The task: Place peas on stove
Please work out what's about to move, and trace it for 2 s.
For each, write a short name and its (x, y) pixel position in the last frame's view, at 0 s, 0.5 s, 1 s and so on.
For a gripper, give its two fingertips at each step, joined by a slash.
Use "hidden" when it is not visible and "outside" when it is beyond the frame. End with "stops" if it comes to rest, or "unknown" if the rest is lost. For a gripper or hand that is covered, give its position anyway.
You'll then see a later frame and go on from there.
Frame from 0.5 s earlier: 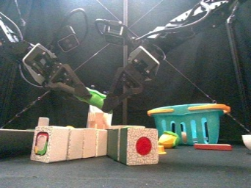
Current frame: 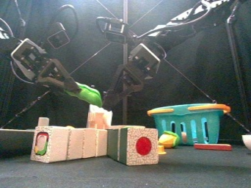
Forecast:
green toy pea pod: (85, 94) (63, 93) (28, 107) (10, 111) (6, 114)
left gripper: (80, 92)/(78, 88) (55, 89)/(56, 84) (18, 101)/(29, 94) (1, 105)/(10, 98) (0, 109)/(5, 102)
right gripper: (107, 110)/(103, 102) (109, 113)/(107, 108) (112, 115)/(110, 112) stops

